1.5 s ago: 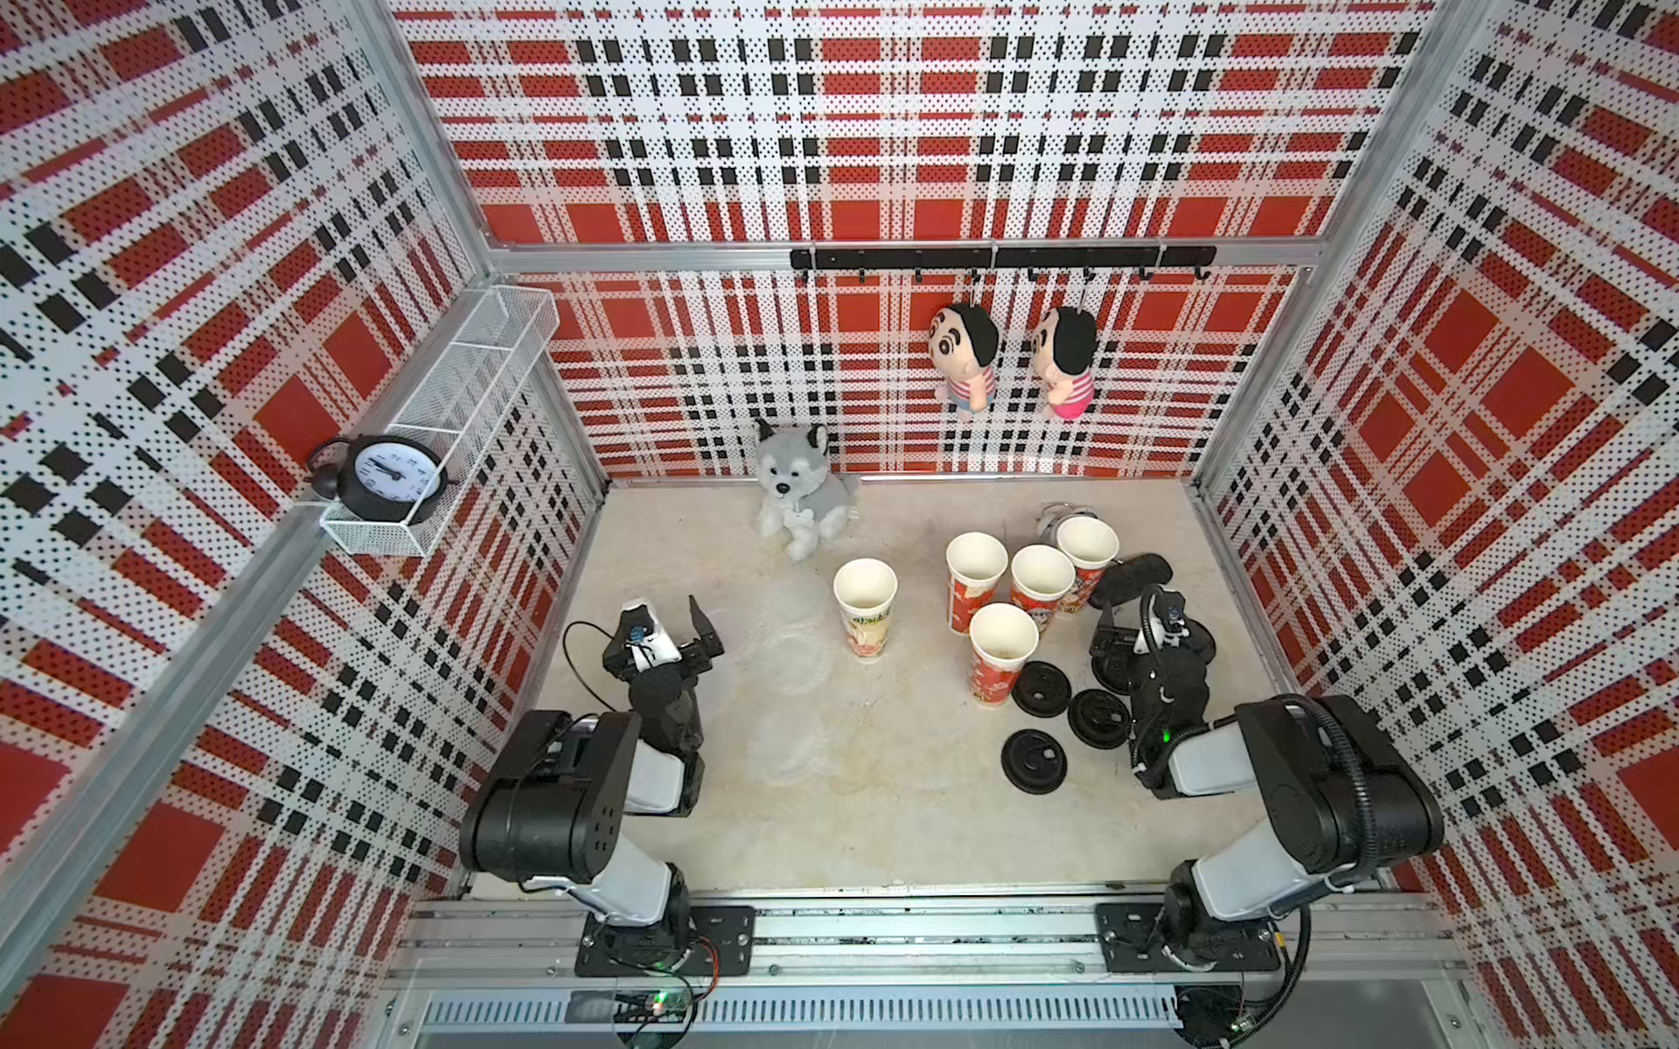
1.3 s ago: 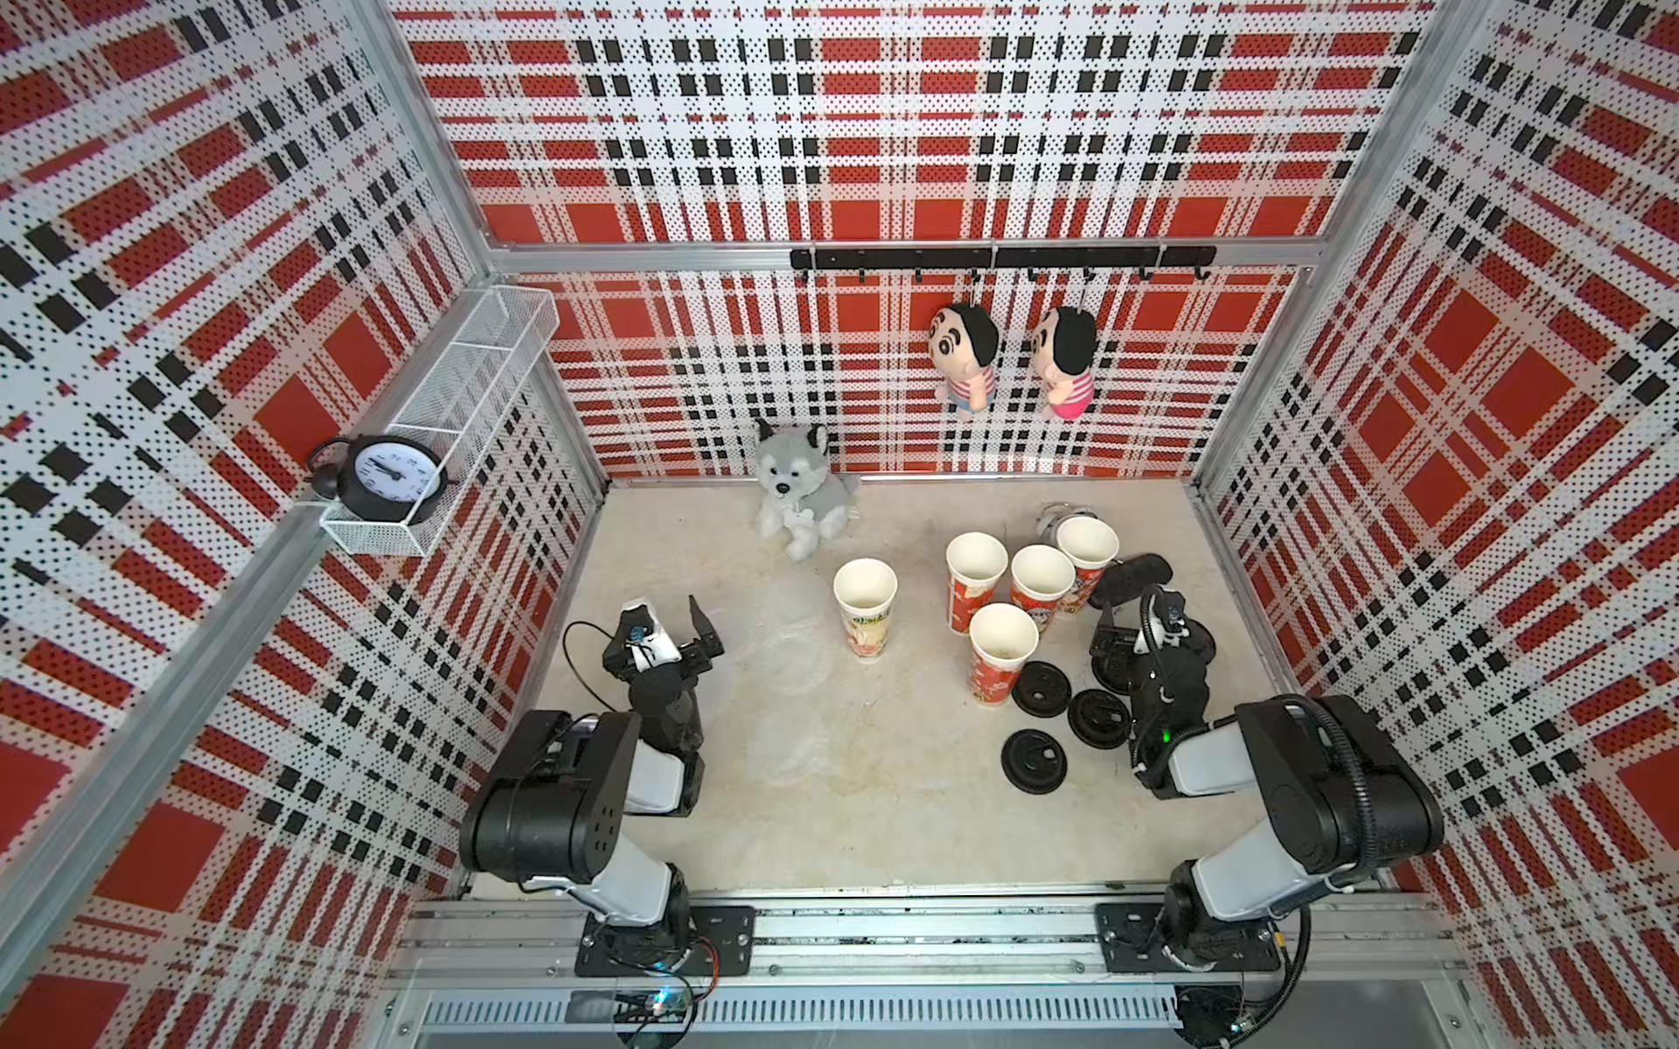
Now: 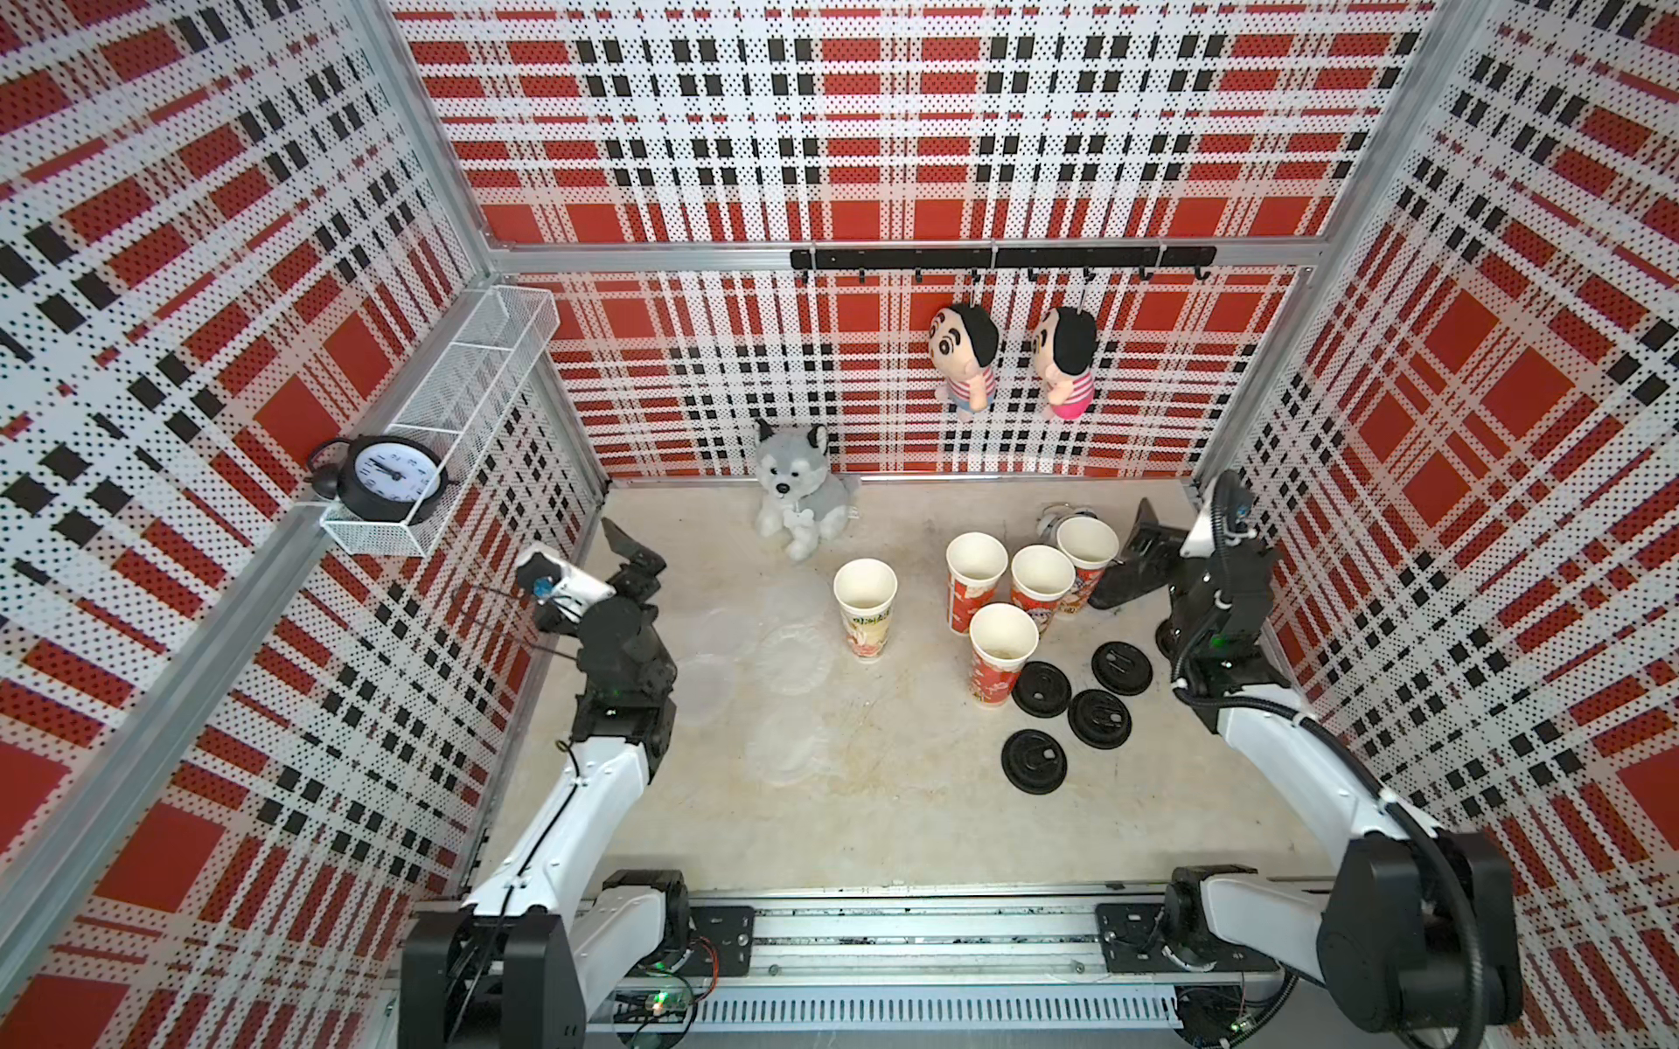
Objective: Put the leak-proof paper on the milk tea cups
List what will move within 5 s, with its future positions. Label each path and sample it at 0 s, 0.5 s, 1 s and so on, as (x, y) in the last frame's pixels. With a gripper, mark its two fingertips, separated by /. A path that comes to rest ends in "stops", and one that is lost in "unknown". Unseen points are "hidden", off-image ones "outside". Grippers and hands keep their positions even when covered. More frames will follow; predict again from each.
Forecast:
translucent round leak-proof paper: (792, 601) (792, 601) (792, 601) (792, 601) (792, 601) (792, 601) (791, 603) (789, 592) (816, 525) (871, 569) (866, 575)
robot's left gripper: (552, 572)/(609, 523) (668, 572)/(721, 548) (739, 585)/(771, 577) (753, 583)/(777, 578) (755, 590)/(779, 587) (756, 598)/(775, 596) (761, 603)/(766, 602) (761, 578)/(762, 578) (802, 486)/(803, 485) (844, 547)/(845, 547) (850, 567)/(852, 567)
robot's right gripper: (1142, 504)/(1216, 517) (1134, 575)/(1210, 591) (1127, 623)/(1195, 634) (1123, 641)/(1190, 652) (1120, 646)/(1187, 657) stops

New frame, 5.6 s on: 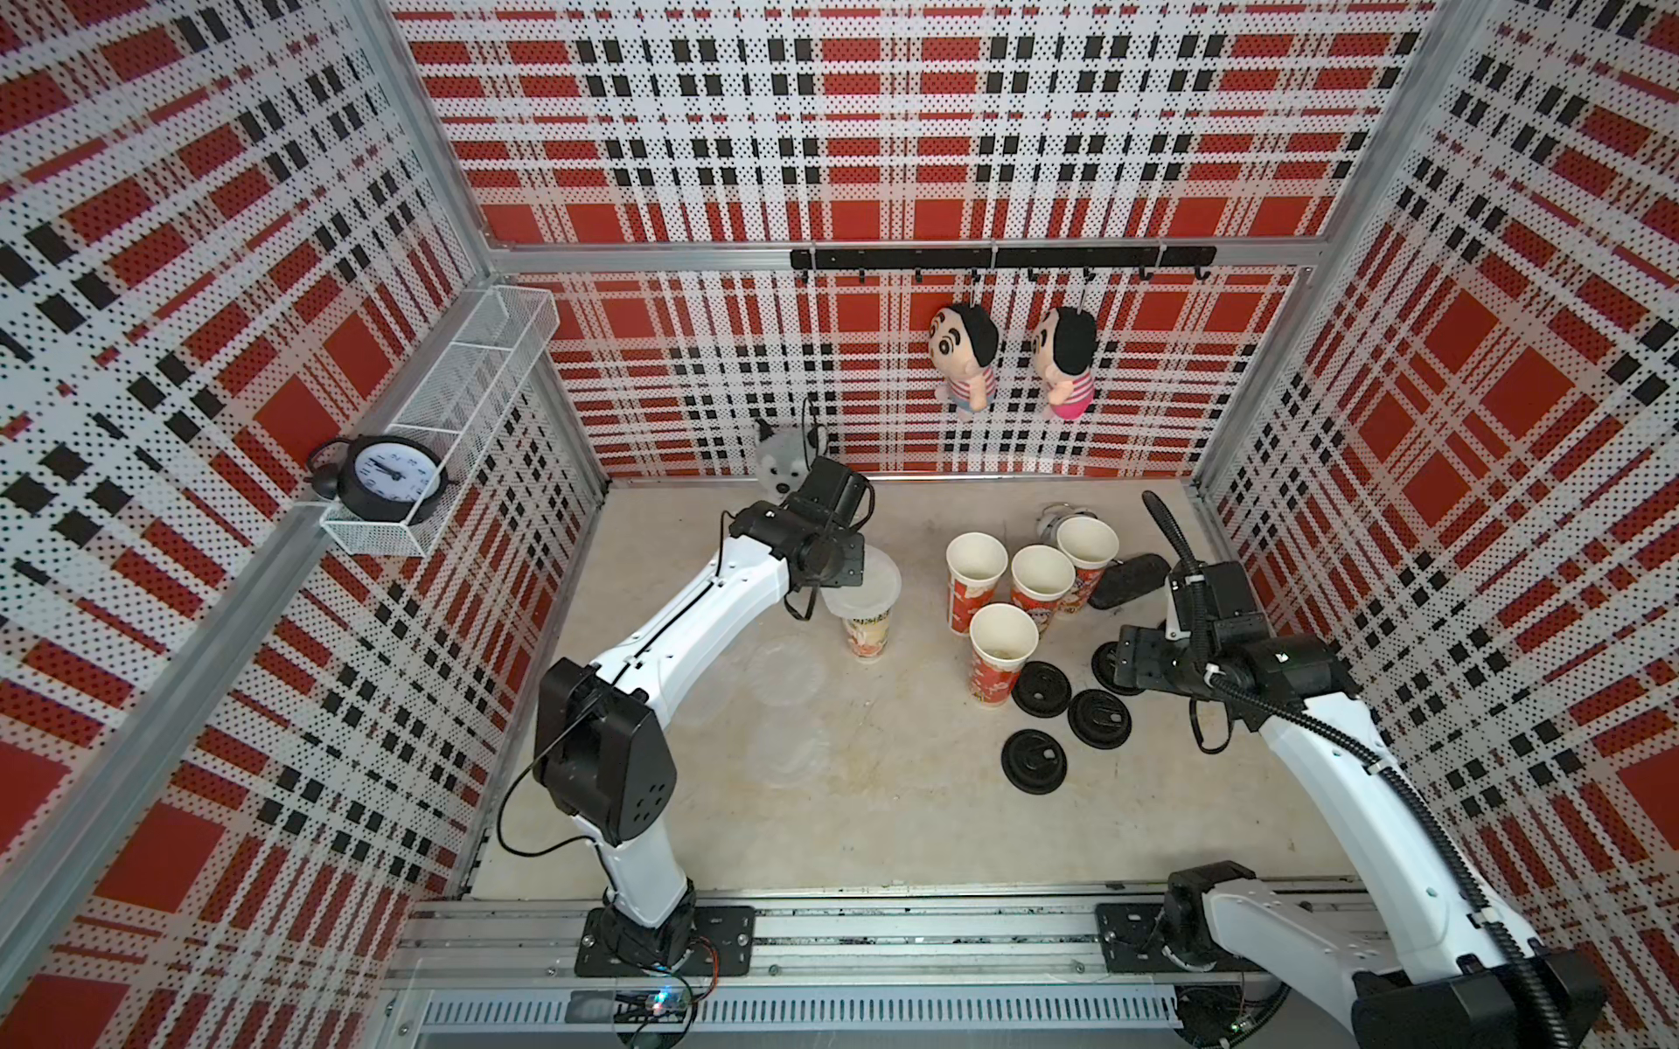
robot's left gripper: (834, 564)/(836, 564) (839, 567)/(841, 567) (839, 567)/(842, 567) (832, 565)/(843, 565) (819, 548)/(851, 549) (765, 528)/(812, 524) (775, 535)/(821, 532) (785, 535)/(830, 533) stops
robot's right gripper: (1119, 655)/(1185, 666) (1118, 655)/(1185, 666) (1118, 655)/(1186, 666) (1118, 655)/(1186, 666) (1119, 655)/(1189, 667) (1146, 665)/(1213, 687) (1168, 641)/(1229, 663) (1164, 633)/(1219, 650) stops

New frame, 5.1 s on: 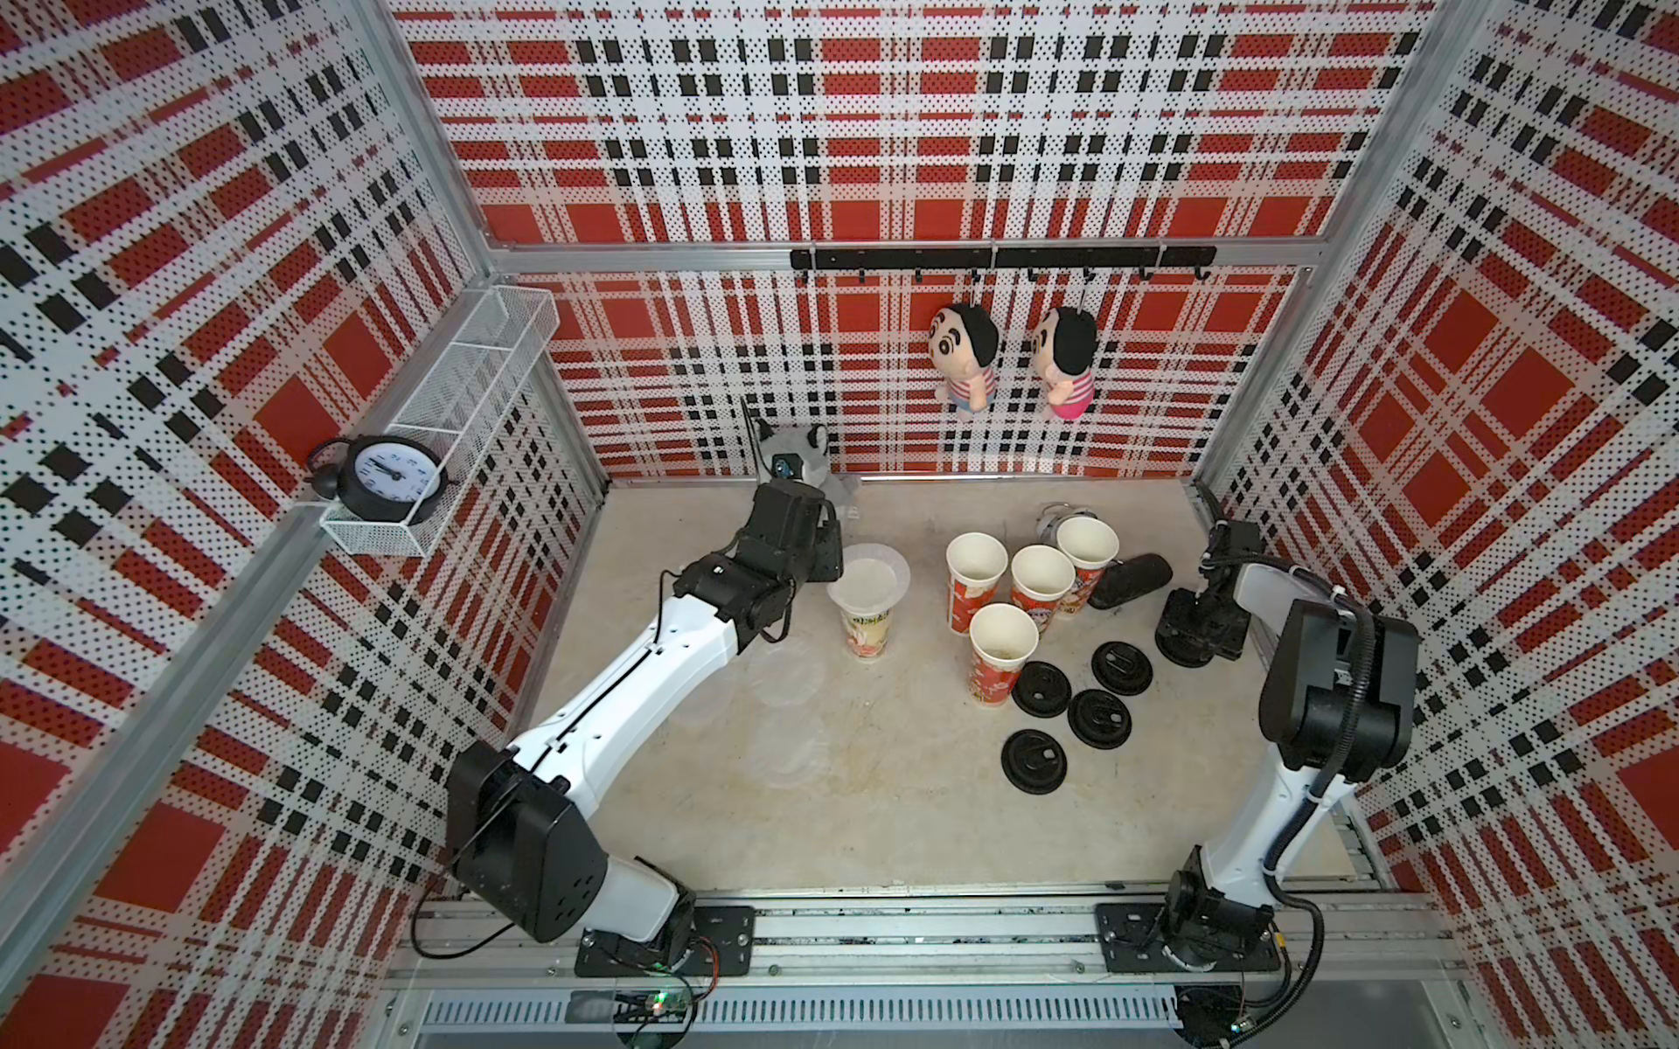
black plastic cup lid: (1186, 640) (1212, 590) (1069, 549) (933, 545) (886, 557) (873, 569) (863, 580) stops
robot's left gripper: (791, 535)/(834, 534) (786, 539)/(831, 537) (746, 541)/(791, 536) (732, 561)/(778, 555) (726, 573)/(770, 566) (718, 575)/(762, 567) (713, 575)/(757, 566) (712, 576)/(756, 568) (712, 577)/(756, 569) (714, 577)/(758, 570) (771, 544)/(821, 547)
robot's right gripper: (1168, 631)/(1209, 647) (1193, 580)/(1239, 598) (1057, 546)/(1107, 546) (912, 546)/(957, 532) (856, 575)/(897, 557) (848, 582)/(888, 564) (846, 586)/(887, 568) (845, 588)/(888, 569) (840, 587)/(888, 567) (836, 583)/(885, 563) (932, 522)/(986, 519)

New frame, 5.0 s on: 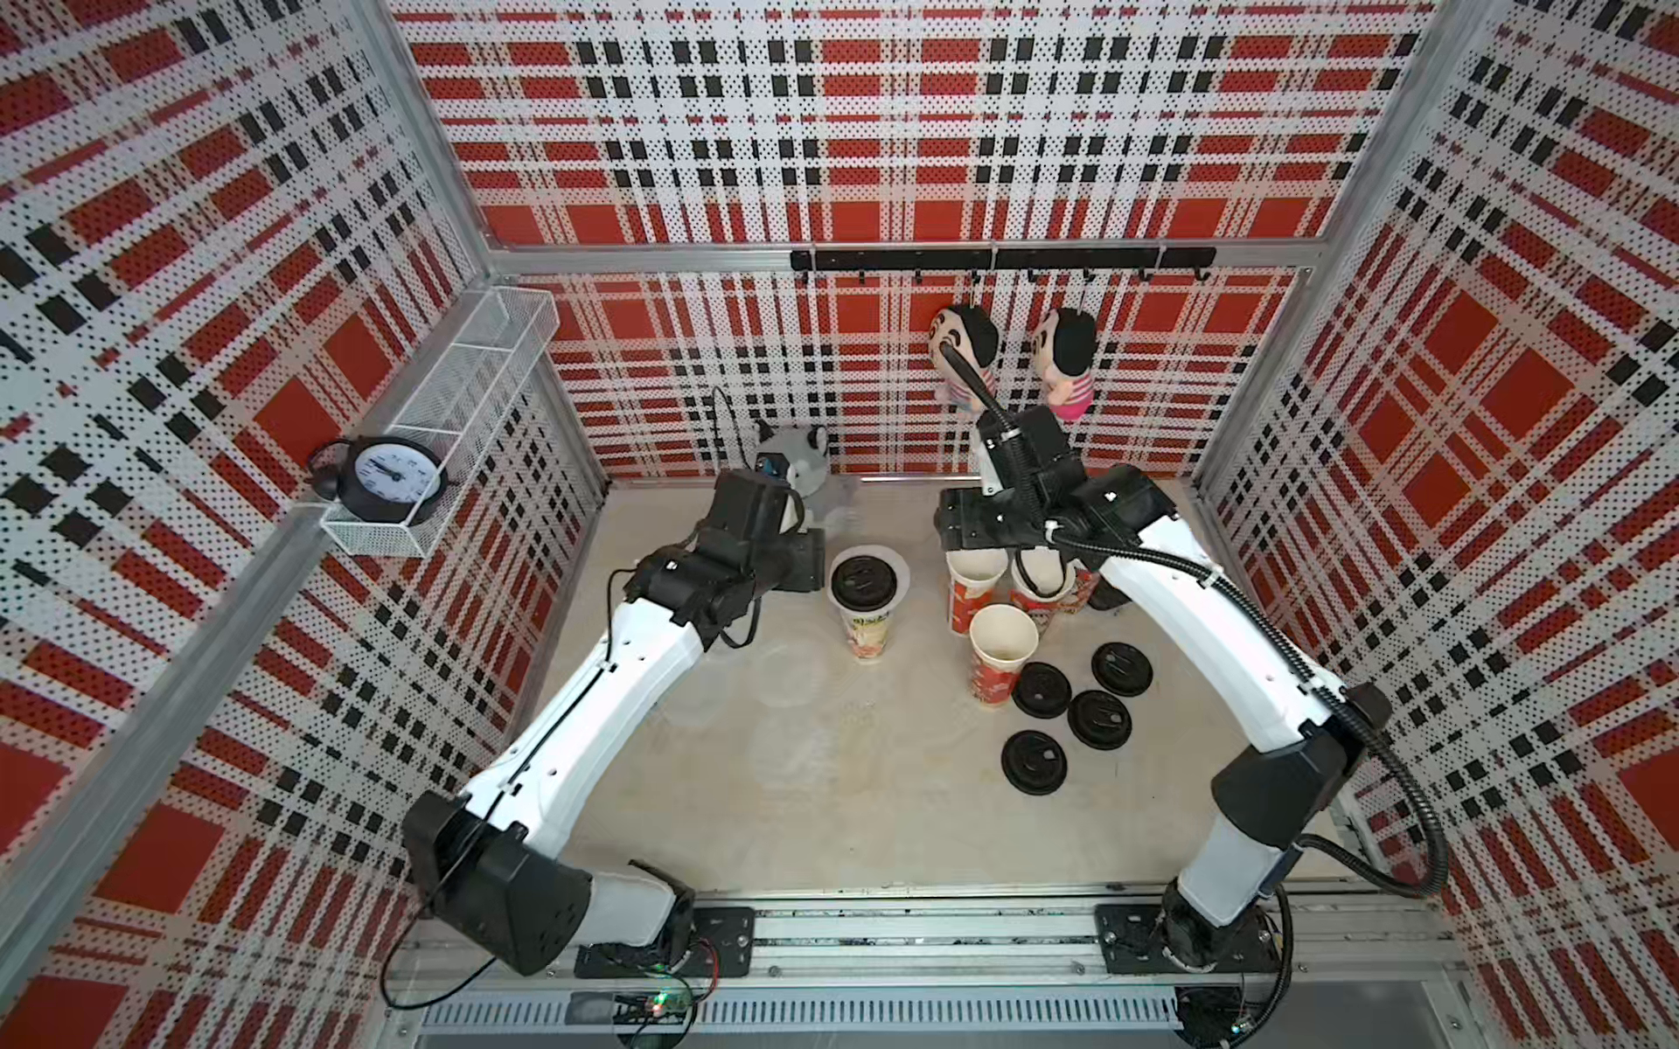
robot's left gripper: (771, 544)/(821, 547) (814, 577)/(855, 586) stops
robot's right gripper: (932, 522)/(986, 519) (929, 554)/(974, 549) (920, 560)/(966, 555) (919, 562)/(965, 557) (918, 564)/(964, 558) (903, 574)/(948, 568) (892, 578)/(927, 573) stops

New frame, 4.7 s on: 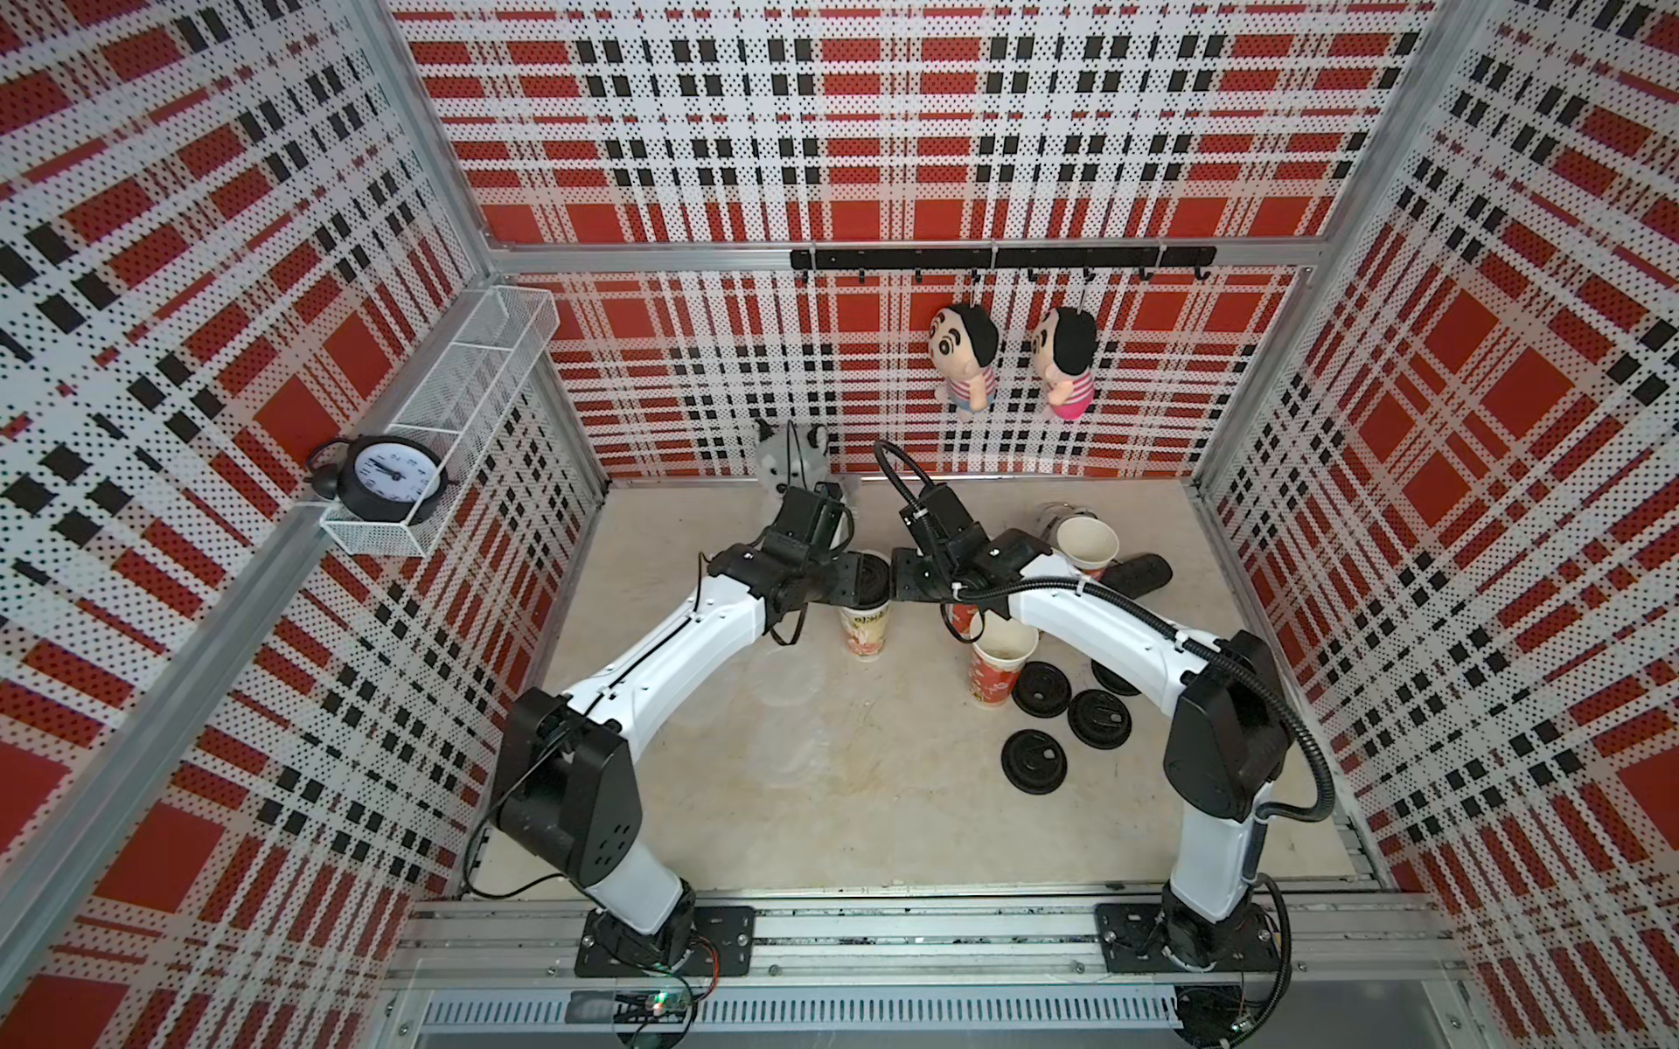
robot's left gripper: (822, 572)/(858, 576) (820, 572)/(855, 576) (820, 572)/(855, 576) (822, 573)/(857, 577) (821, 574)/(857, 579) (797, 571)/(820, 572) (807, 578)/(828, 578) stops

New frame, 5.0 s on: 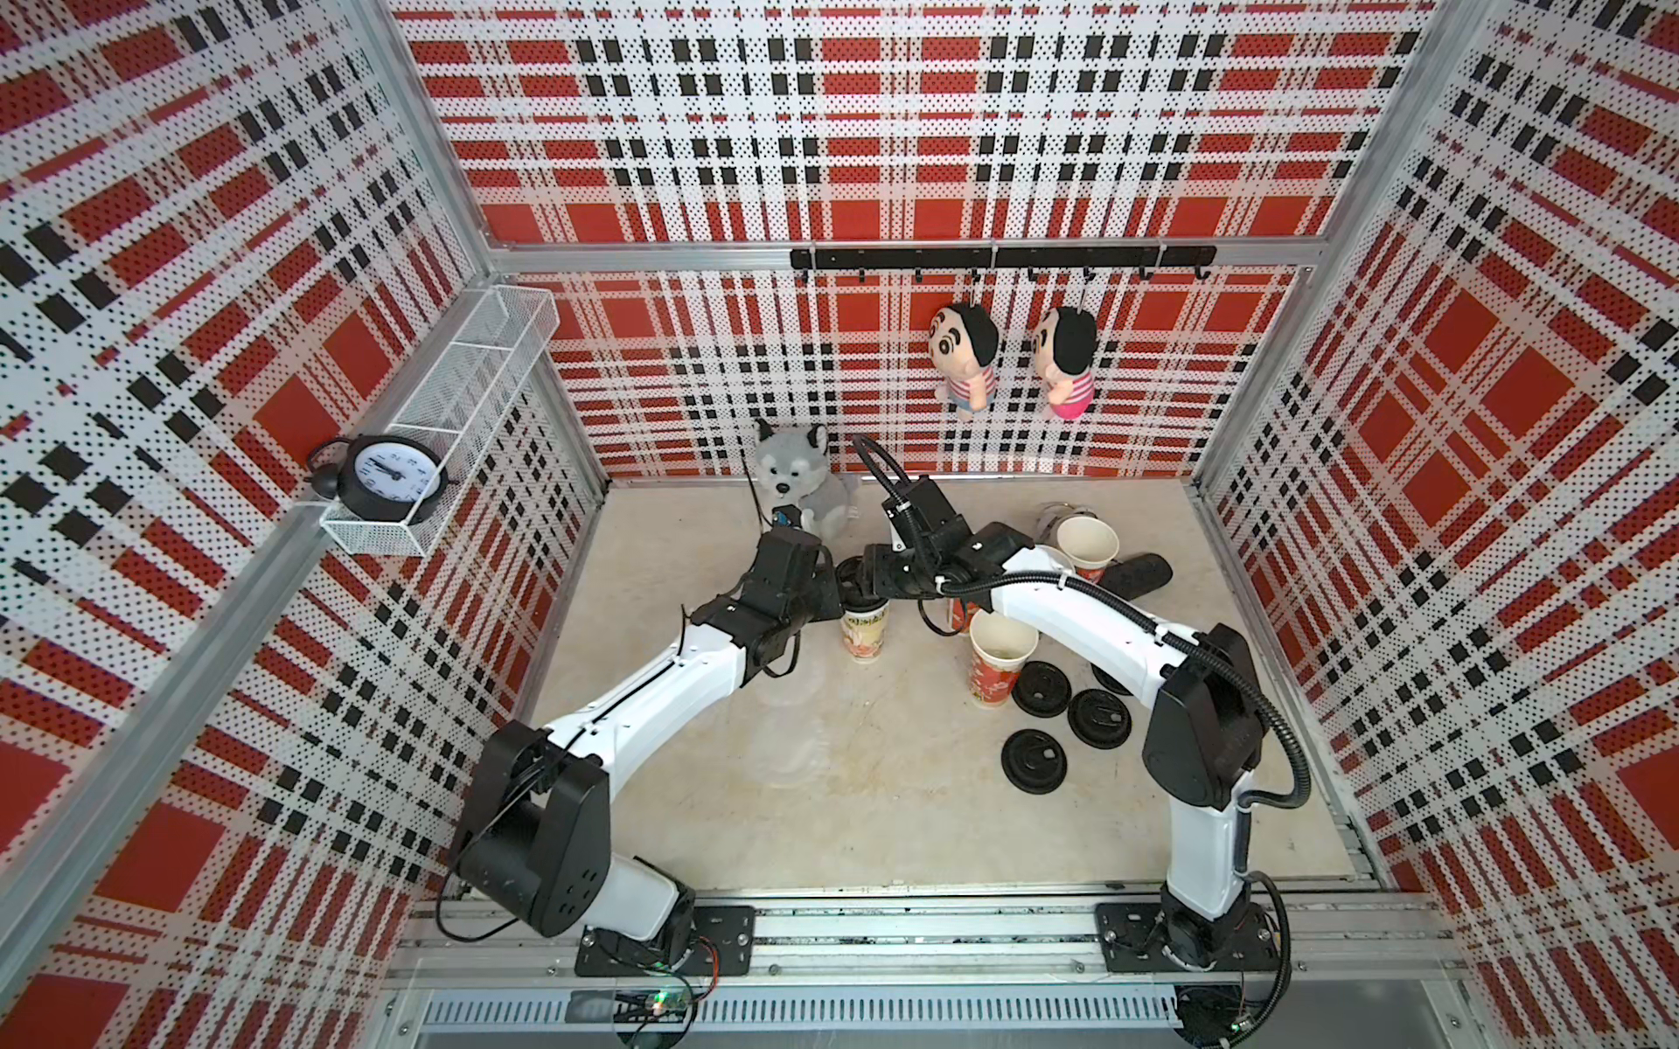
robot's left gripper: (820, 585)/(839, 582) (815, 576)/(841, 576) (801, 552)/(828, 551) (789, 552)/(816, 550) (808, 559)/(836, 559) (837, 575)/(863, 577) stops
robot's right gripper: (858, 581)/(890, 583) (859, 579)/(892, 581) (855, 577)/(892, 578) (860, 574)/(900, 573) (867, 576)/(905, 575) (871, 574)/(908, 574) (873, 571)/(910, 572) (890, 585)/(927, 586) stops

